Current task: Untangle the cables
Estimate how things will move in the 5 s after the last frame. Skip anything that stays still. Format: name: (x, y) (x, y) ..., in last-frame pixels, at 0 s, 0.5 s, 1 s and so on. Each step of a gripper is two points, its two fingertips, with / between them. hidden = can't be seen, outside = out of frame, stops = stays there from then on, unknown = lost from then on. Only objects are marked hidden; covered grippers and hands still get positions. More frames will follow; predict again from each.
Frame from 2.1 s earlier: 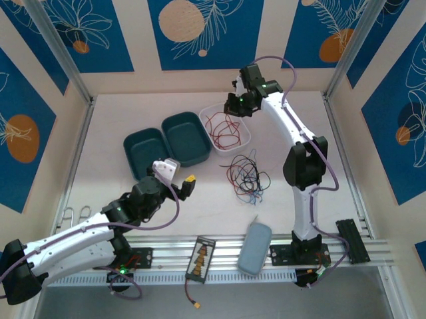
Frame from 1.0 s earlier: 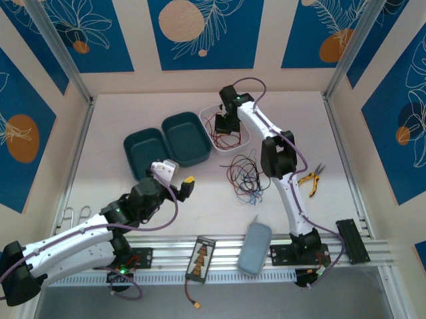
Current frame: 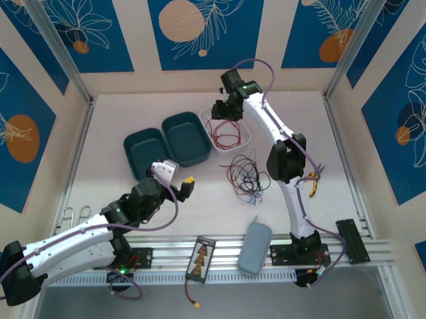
robot's left gripper: (166, 165)/(190, 176) (167, 166)/(191, 177) (170, 167)/(193, 177) (198, 167)/(221, 174) (216, 186)/(232, 186) (230, 186)/(239, 185) (231, 191)/(238, 191) (233, 192)/(240, 192) (233, 193)/(233, 193) (229, 181)/(229, 181) (230, 173)/(230, 173)
robot's right gripper: (216, 118)/(226, 119) (216, 135)/(222, 135) (238, 151)/(246, 152) (256, 169)/(271, 172) (268, 169)/(291, 179) (270, 169)/(292, 180) (269, 168)/(291, 180) (269, 169)/(291, 181) (265, 168)/(287, 180) (250, 172)/(272, 180) (243, 180)/(265, 186)

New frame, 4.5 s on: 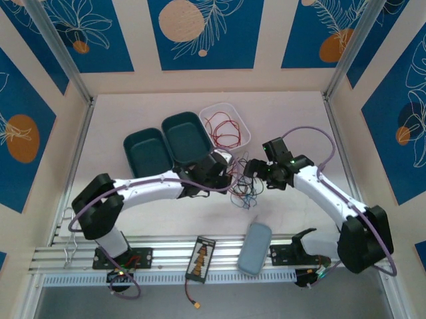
red cable: (240, 177) (238, 174) (236, 170) (237, 168) (238, 170) (239, 171) (242, 167) (249, 154) (253, 132) (246, 113) (235, 110)
black cable: (240, 171) (239, 168) (237, 165) (237, 164) (237, 165) (238, 166) (236, 169) (227, 176) (223, 177) stops
coiled black cable: (250, 185) (252, 186) (254, 187) (253, 187) (253, 188) (254, 188) (255, 189) (259, 192) stops
robot's left gripper: (229, 181)/(229, 181) (230, 173)/(230, 173) (226, 162)/(226, 162) (223, 158)/(223, 158) (228, 162)/(228, 162) (232, 166)/(232, 166) (228, 165)/(237, 172) (218, 171)/(232, 180) (214, 172)/(231, 181) (202, 161)/(221, 170) (167, 158)/(190, 164)
robot's right gripper: (250, 173)/(272, 181) (243, 180)/(265, 186) (255, 178)/(275, 187) (265, 163)/(282, 172) (246, 157)/(258, 158) (231, 151)/(237, 151) (243, 143)/(243, 143) (252, 116)/(252, 116) (260, 82)/(260, 82) (256, 50)/(256, 50) (237, 39)/(237, 39)

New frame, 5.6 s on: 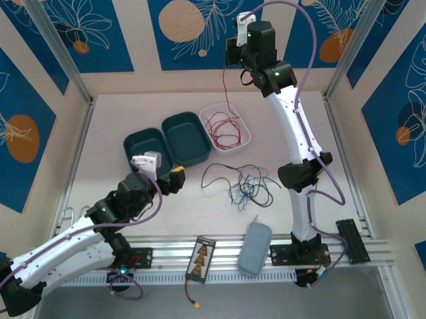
red cable: (228, 112) (226, 125) (226, 131) (227, 134) stops
robot's left gripper: (155, 162)/(180, 167) (155, 165)/(179, 169) (156, 165)/(180, 170) (157, 166)/(181, 171) (158, 167)/(182, 172) (160, 167)/(184, 172) (162, 167)/(186, 172) (162, 167)/(186, 172) (163, 167)/(186, 173) (173, 171)/(196, 177) (191, 177)/(213, 182)
robot's right gripper: (232, 42)/(232, 42) (229, 75)/(229, 75) (226, 90)/(226, 90) (232, 104)/(232, 104) (231, 116)/(231, 116) (229, 125)/(229, 125) (229, 128)/(231, 127) (224, 114)/(235, 110) (229, 114)/(247, 110) (247, 139)/(273, 142) (263, 162)/(286, 172)

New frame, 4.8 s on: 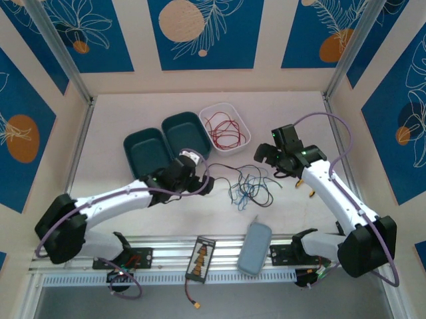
black cable: (222, 177) (222, 177) (222, 177) (222, 177) (221, 172) (210, 161) (192, 149) (182, 139) (181, 135) (184, 137) (185, 140)
robot's left gripper: (187, 173)/(209, 180) (191, 181)/(213, 181) (200, 178)/(217, 181) (208, 181)/(214, 184) (215, 176)/(215, 176) (210, 162)/(210, 162) (195, 142)/(195, 142) (177, 124)/(177, 124) (173, 122)/(173, 122) (177, 125)/(177, 125) (182, 135)/(184, 135)
robot's right gripper: (262, 156)/(285, 165) (263, 163)/(286, 174) (264, 164)/(286, 175) (264, 164)/(286, 176) (254, 169)/(276, 179) (244, 174)/(266, 181) (246, 180)/(268, 185) (249, 175)/(272, 181) (257, 172)/(280, 180) (259, 169)/(282, 178) (259, 169)/(283, 178)

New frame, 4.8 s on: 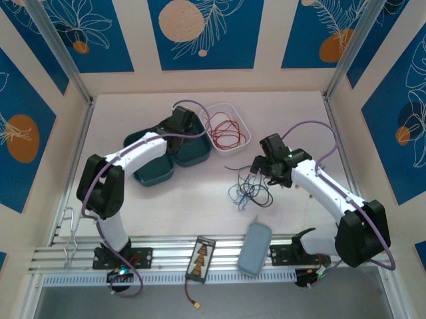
black cable: (246, 177) (246, 177) (246, 177) (246, 177) (246, 177) (248, 176) (254, 169) (264, 158) (266, 147) (264, 136) (253, 131)
blue cable: (245, 191) (245, 191) (245, 191) (245, 191) (245, 191) (245, 190) (246, 189) (253, 186) (253, 184) (251, 183) (241, 183)
robot's left gripper: (180, 131)/(180, 131) (184, 141)/(190, 141) (177, 137)/(199, 138) (161, 138)/(185, 137) (154, 151)/(178, 150) (155, 165)/(178, 163) (156, 165)/(179, 163) (157, 165)/(180, 163) (165, 165)/(187, 164) (174, 161)/(193, 162) (190, 152)/(205, 153)
robot's right gripper: (259, 169)/(283, 178) (258, 167)/(282, 175) (257, 167)/(275, 173) (261, 170)/(271, 173) (258, 170)/(266, 172) (260, 173)/(263, 174) (270, 164)/(270, 164) (281, 153)/(281, 153) (282, 147)/(282, 147) (278, 135)/(278, 135) (267, 127)/(267, 127)

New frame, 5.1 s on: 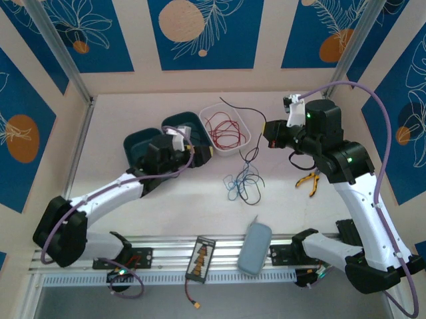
black cable: (250, 130) (247, 131) (248, 134) (253, 138) (254, 138) (254, 140) (260, 147) (270, 156) (270, 151) (261, 143) (249, 138)
blue cable: (239, 183) (232, 182) (228, 181) (228, 181) (229, 181) (229, 181) (229, 180) (231, 178) (232, 180) (228, 183) (227, 183)
robot's left gripper: (199, 149)/(211, 150) (231, 145)/(238, 144) (238, 147)/(241, 146) (232, 145)/(233, 144) (233, 154)/(239, 152) (241, 153)/(242, 153) (234, 145)/(234, 145) (206, 128)/(206, 128) (191, 155)/(191, 155) (203, 175)/(209, 176) (200, 170)/(214, 173)
robot's right gripper: (265, 126)/(265, 126) (261, 125)/(261, 125) (262, 128)/(262, 128) (273, 134)/(273, 134) (269, 134)/(269, 134) (268, 135)/(268, 135) (283, 146)/(283, 146) (304, 162)/(304, 162) (311, 146)/(311, 146) (282, 128)/(282, 128) (270, 119)/(270, 119)

